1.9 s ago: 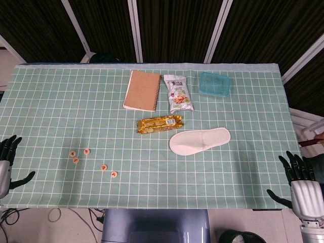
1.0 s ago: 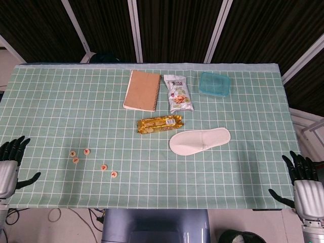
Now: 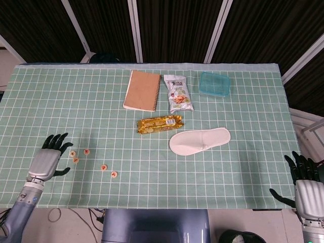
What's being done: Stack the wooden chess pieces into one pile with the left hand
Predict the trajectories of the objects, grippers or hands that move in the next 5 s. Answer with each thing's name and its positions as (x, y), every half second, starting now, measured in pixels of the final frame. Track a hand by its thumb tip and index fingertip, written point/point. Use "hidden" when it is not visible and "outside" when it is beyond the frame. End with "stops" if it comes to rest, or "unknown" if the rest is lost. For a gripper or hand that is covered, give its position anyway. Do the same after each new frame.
round wooden chess piece: (75, 160) (75, 160) (75, 160) (75, 160) (75, 161) (77, 153) (82, 151) (85, 151) stops
left hand: (69, 168)/(73, 145) (75, 165)/(78, 152) (75, 165)/(78, 154) (75, 164)/(77, 156) (75, 164)/(76, 157) (78, 157)/(78, 149) (83, 155)/(83, 147) (85, 155)/(86, 147) (84, 155)/(86, 146) (80, 156)/(82, 146) (72, 157)/(73, 148)

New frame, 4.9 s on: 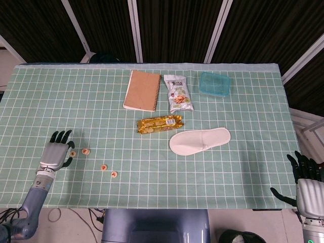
round wooden chess piece: (72, 154) (72, 154) (72, 154) (75, 151) (79, 149) (84, 149) (84, 150) (85, 150) (85, 150) hidden (85, 150)
left hand: (71, 157)/(73, 148) (72, 157)/(73, 149) (72, 157)/(73, 150) (75, 155)/(77, 147) (79, 153)/(81, 145) (84, 153)/(85, 145) (84, 153)/(86, 146) (84, 154)/(86, 146) (89, 154)/(91, 145) (97, 164)/(101, 153) (101, 170)/(105, 158)

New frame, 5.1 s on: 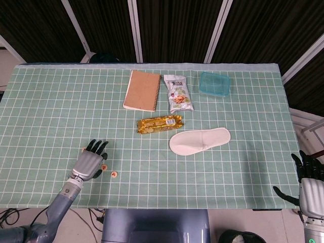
round wooden chess piece: (104, 168) (104, 167) (104, 167) (99, 163) (90, 156) (79, 151) (82, 150) (84, 150) stops
left hand: (101, 170)/(105, 159) (103, 171)/(107, 163) (103, 170)/(106, 163) (99, 166)/(102, 159) (91, 159)/(93, 152) (79, 154)/(81, 147) (82, 154)/(84, 147) (84, 153)/(86, 146) stops

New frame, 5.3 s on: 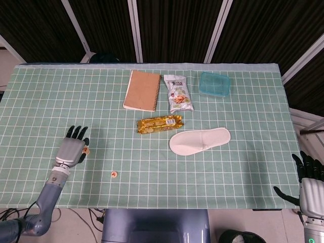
round wooden chess piece: (114, 174) (114, 174) (114, 174) (114, 174) (114, 174) (114, 174) (114, 174) (112, 172) (102, 160) (85, 151) (83, 149)
left hand: (85, 153)/(87, 145) (97, 159)/(101, 149) (107, 173)/(113, 162) (111, 177)/(116, 168) (111, 177)/(116, 169) (111, 177)/(116, 169) (112, 178)/(116, 171) (110, 175)/(114, 169) (101, 164)/(104, 157) (86, 155)/(88, 147) (82, 153)/(84, 145)

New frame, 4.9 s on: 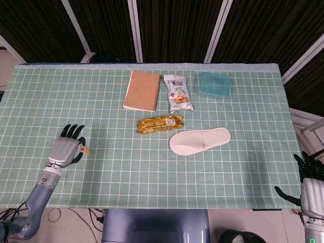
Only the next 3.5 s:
left hand: (82, 153)/(84, 145) (83, 152)/(85, 145) (83, 152)/(85, 145) (83, 152)/(85, 145) (84, 152)/(85, 145) (84, 152)/(86, 144) (81, 150)/(86, 137) (50, 153)/(48, 125)

